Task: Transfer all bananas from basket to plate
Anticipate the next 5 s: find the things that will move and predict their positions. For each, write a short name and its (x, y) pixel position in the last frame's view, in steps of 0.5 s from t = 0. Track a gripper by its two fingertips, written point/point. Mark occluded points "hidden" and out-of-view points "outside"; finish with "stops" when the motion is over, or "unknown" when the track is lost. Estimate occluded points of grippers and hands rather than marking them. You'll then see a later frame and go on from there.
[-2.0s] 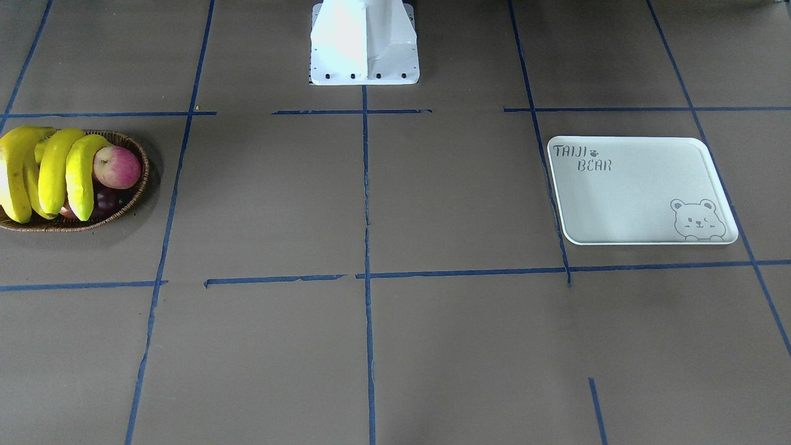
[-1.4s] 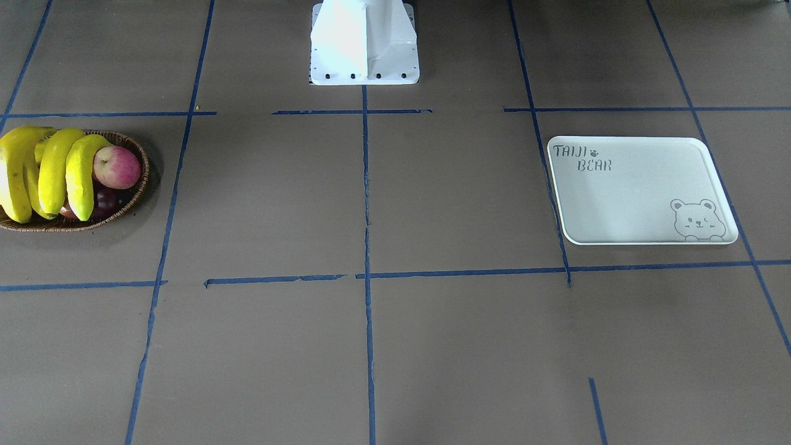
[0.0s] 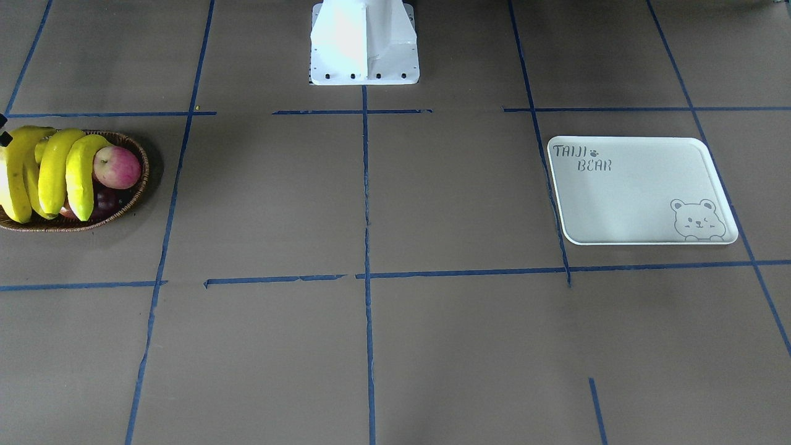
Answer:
yellow banana: (15, 172) (15, 172) (15, 172) (16, 173) (19, 174) (25, 176) (36, 180) (57, 185) (109, 193) (163, 197) (219, 189)
robot's left gripper: outside outside outside outside outside outside outside/(787, 116) outside/(788, 137) (753, 161)/(710, 151) (639, 155)/(599, 145) (558, 143)/(519, 131)
robot's right gripper: (7, 143)/outside (29, 146)/outside (38, 149)/outside (42, 155)/(6, 150) (38, 157)/(16, 154) (39, 152)/(20, 151) (36, 141)/(16, 143) (65, 157)/(45, 162) (105, 168)/(87, 175) (166, 167)/(148, 174) (247, 153)/(231, 161)

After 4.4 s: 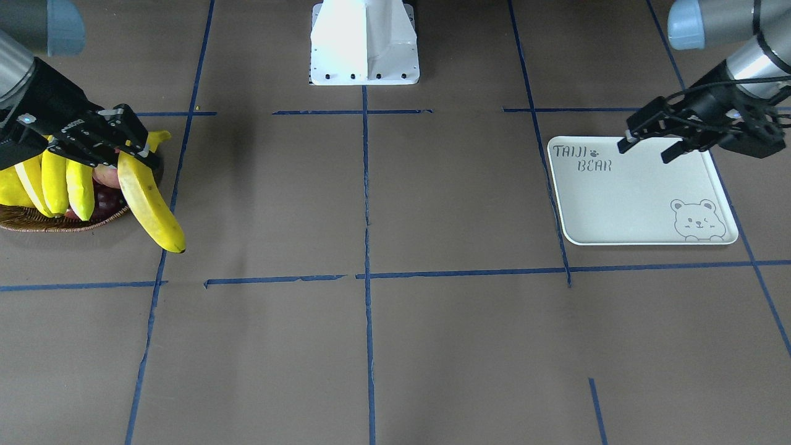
yellow banana: (148, 199) (204, 191) (261, 175) (318, 153) (372, 132) (381, 123) (388, 115) (389, 115) (390, 115) (397, 117) (417, 128)
robot's left gripper: (669, 160)/(628, 151) (576, 146)/(537, 134) (506, 128)/(468, 120) (443, 118)/(408, 119) (418, 119)/(386, 125) (405, 128)/(372, 135) (399, 127)/(366, 134) (390, 127)/(367, 132) (384, 129)/(372, 132) (388, 131)/(376, 134) (418, 147)/(408, 151)
robot's right gripper: (145, 166)/(127, 173) (227, 159)/(210, 166) (303, 138)/(287, 147) (355, 117)/(339, 128) (377, 102)/(361, 113) (390, 88)/(374, 101) (394, 81)/(378, 94) (394, 81)/(378, 94) (395, 79)/(375, 94) (399, 64)/(361, 95) (380, 66)/(342, 96)

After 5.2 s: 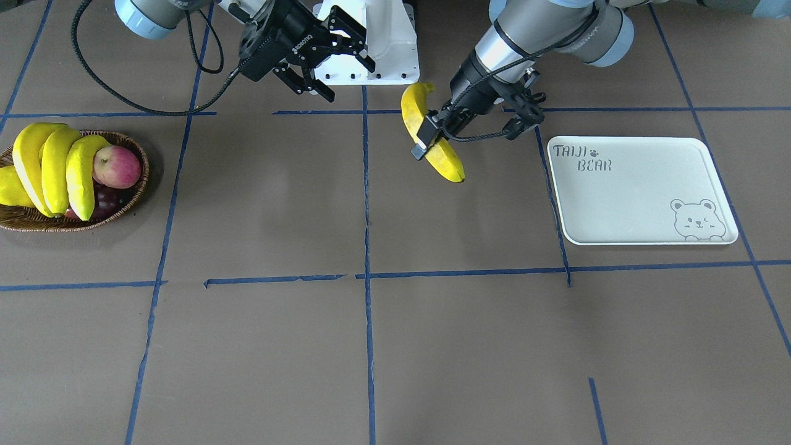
yellow banana: (429, 135) (509, 143) (589, 150) (654, 167) (691, 187) (703, 190) (704, 197) stops
robot's left gripper: (442, 161)/(434, 166) (528, 163)/(521, 169) (601, 161)/(593, 167) (664, 186)/(656, 193) (688, 202)/(681, 207) (709, 204)/(700, 209) (722, 199)/(703, 209) (758, 187)/(731, 192) (760, 186)/(732, 188) stops
robot's right gripper: (364, 74)/(327, 102) (319, 111)/(278, 128) (270, 140)/(223, 150) (214, 134)/(163, 147) (198, 129)/(147, 142) (197, 129)/(146, 142) (197, 129)/(146, 143) (167, 127)/(115, 139) (106, 119)/(52, 131) (48, 117)/outside (29, 126)/outside

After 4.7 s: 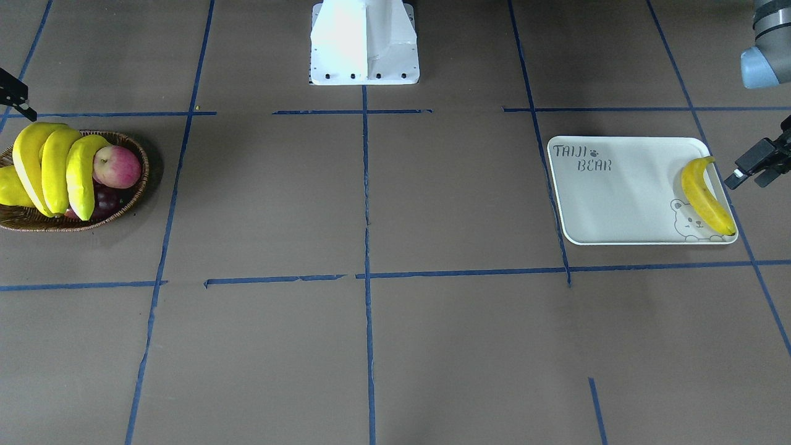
yellow banana: (31, 166) (31, 166) (31, 166) (31, 166) (31, 166) (30, 166) (29, 166) (15, 170) (8, 174) (59, 178) (111, 182)
robot's left gripper: (758, 185)/(730, 187) (758, 182)/(730, 184) (758, 180)/(730, 182) (757, 180)/(730, 182) (757, 180)/(730, 181) (758, 180)/(730, 182) (757, 180)/(729, 182) (757, 180)/(729, 182) (757, 180)/(729, 182) (756, 181)/(728, 181) (742, 184)/(713, 175)
robot's right gripper: (38, 119)/outside (26, 128)/outside (28, 131)/outside (40, 136)/(2, 143) (51, 139)/(17, 146) (53, 143)/(29, 148) (51, 145)/(35, 148) (47, 143)/(31, 147) (14, 143)/outside (6, 139)/outside (50, 146)/(35, 156)

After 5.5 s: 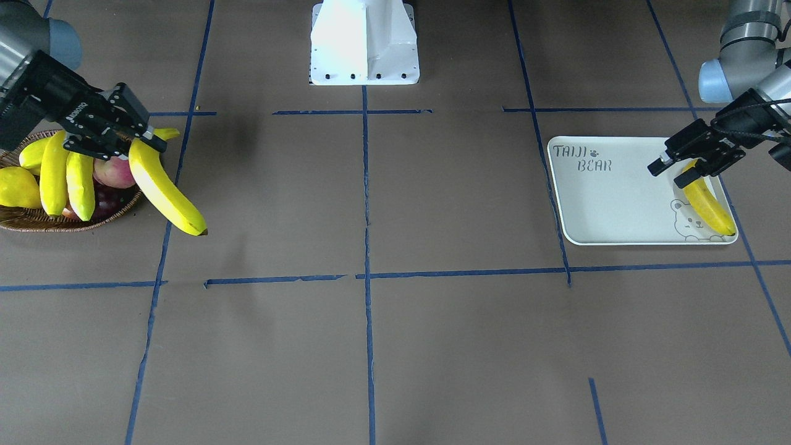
yellow banana: (162, 187) (223, 182) (284, 178) (324, 173) (342, 167) (361, 158) (379, 148) (387, 143) (386, 141) (390, 141) (407, 147)
robot's left gripper: (679, 185)/(655, 174) (631, 190)/(612, 184) (535, 182)/(511, 179) (478, 166)/(448, 168) (438, 162)/(408, 169) (415, 158)/(383, 164) (402, 153)/(370, 159) (385, 157)/(370, 161) (381, 156)/(371, 158) (383, 156)/(373, 159) (390, 160)/(380, 162)
robot's right gripper: (153, 150)/(139, 163) (234, 152)/(220, 163) (294, 147)/(280, 158) (329, 139)/(315, 150) (366, 126)/(351, 137) (387, 113)/(372, 124) (392, 110)/(377, 122) (392, 110)/(377, 121) (392, 110)/(377, 122) (396, 100)/(366, 123) (387, 80)/(347, 109)

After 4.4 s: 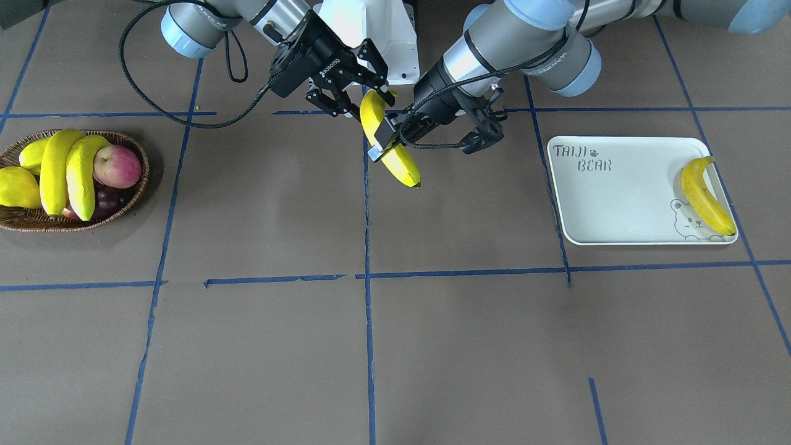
yellow banana: (386, 140) (403, 145) (421, 151) (495, 166) (563, 176) (617, 179) (671, 182) (681, 189) (680, 198) stops
robot's left gripper: (383, 156)/(372, 158) (387, 158)/(376, 161) (413, 166)/(404, 170) (478, 190)/(470, 195) (564, 189)/(555, 192) (626, 182)/(616, 184) (672, 194)/(661, 196) (683, 202)/(674, 207) (684, 207)/(675, 212) (703, 200)/(677, 211) (697, 189)/(667, 194)
robot's right gripper: (395, 105)/(369, 123) (393, 84)/(354, 113) (351, 79)/(310, 105) (281, 103)/(240, 121) (224, 106)/(175, 117) (163, 98)/(106, 109) (130, 96)/(72, 108) (129, 95)/(71, 108) (130, 95)/(72, 107) (130, 94)/(72, 106) (123, 91)/(65, 104)

